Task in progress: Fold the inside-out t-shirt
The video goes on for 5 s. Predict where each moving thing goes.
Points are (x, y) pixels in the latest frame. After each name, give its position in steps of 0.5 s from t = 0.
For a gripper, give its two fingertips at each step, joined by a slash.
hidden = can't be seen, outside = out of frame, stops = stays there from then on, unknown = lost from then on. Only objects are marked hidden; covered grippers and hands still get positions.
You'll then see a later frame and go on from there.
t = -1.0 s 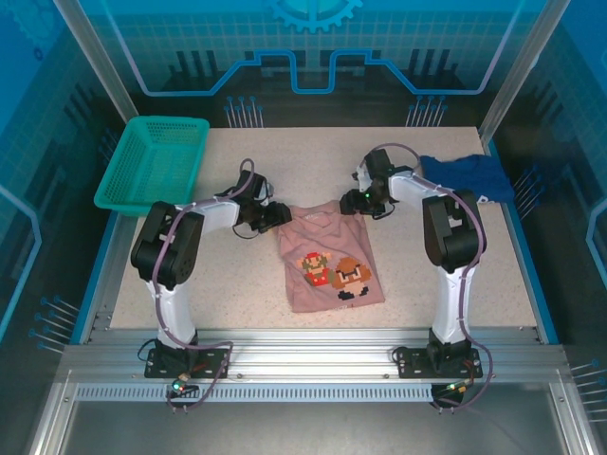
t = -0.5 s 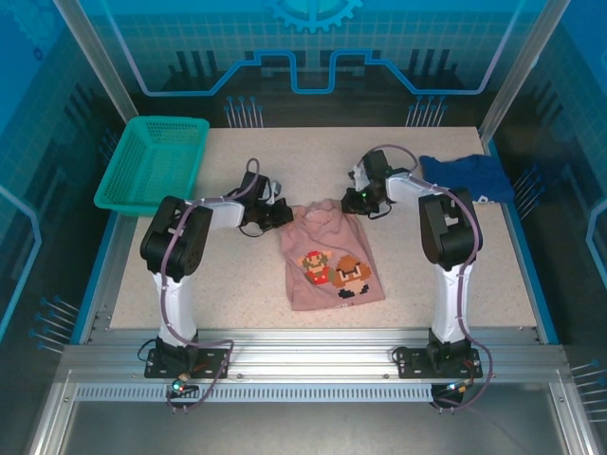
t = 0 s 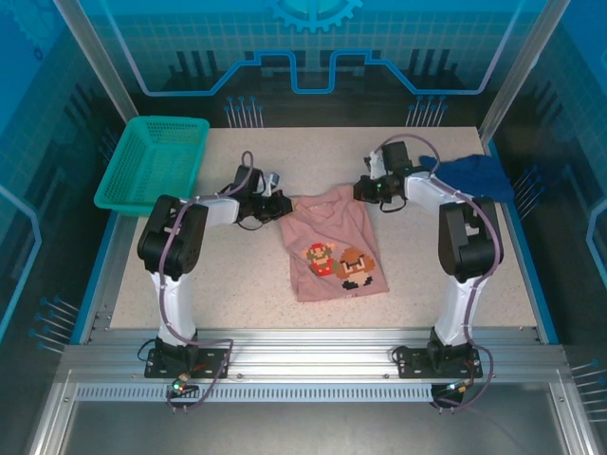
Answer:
pink t-shirt: (333, 245) (324, 185) (319, 174) (321, 232) (315, 239) (312, 237) (312, 236) (313, 231) (313, 231) (313, 231) (358, 212)
robot's left gripper: (293, 210)/(293, 210) (289, 147)/(289, 147) (281, 136)/(281, 136) (292, 243)/(292, 243) (280, 226)/(280, 226) (271, 222)/(282, 219) (261, 228)/(281, 223) (272, 227)/(290, 220) (263, 236)/(282, 229) (278, 240)/(292, 233) (265, 233)/(284, 225)
robot's right gripper: (354, 195)/(355, 196) (351, 138)/(352, 139) (354, 125)/(355, 124) (361, 237)/(362, 237) (347, 213)/(349, 213) (339, 212)/(347, 211) (331, 213)/(344, 211) (334, 225)/(345, 225) (339, 224)/(359, 225) (334, 225)/(343, 227) (357, 206)/(358, 206)

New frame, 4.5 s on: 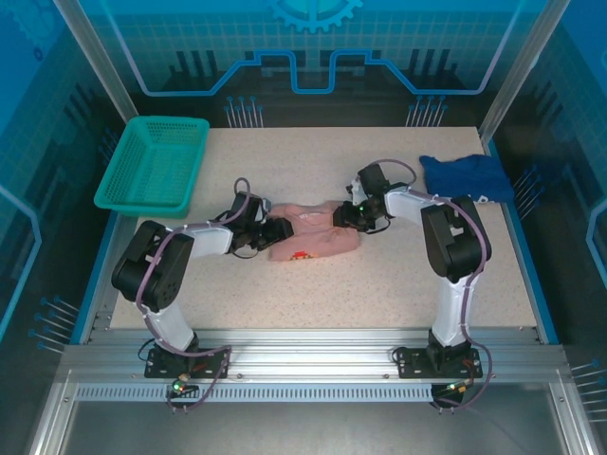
pink t-shirt: (313, 231) (358, 212) (403, 193) (449, 173) (457, 175) (457, 171) (433, 155) (454, 178) (458, 178) (468, 179) (473, 180)
robot's left gripper: (278, 240)/(292, 233) (265, 234)/(284, 225) (262, 223)/(281, 215) (269, 230)/(288, 223) (275, 229)/(294, 222) (282, 227)/(301, 220) (282, 228)/(301, 222) (284, 231)/(303, 225) (286, 232)/(306, 226) (289, 236)/(308, 230) (259, 214)/(289, 212)
robot's right gripper: (334, 225)/(344, 227) (356, 207)/(357, 207) (439, 162)/(441, 162) (456, 137)/(458, 136) (483, 137)/(484, 137) (471, 139)/(473, 138) (451, 126)/(452, 126) (465, 142)/(467, 141) (479, 145)/(481, 145) (480, 146)/(497, 139) (402, 174)/(440, 167)

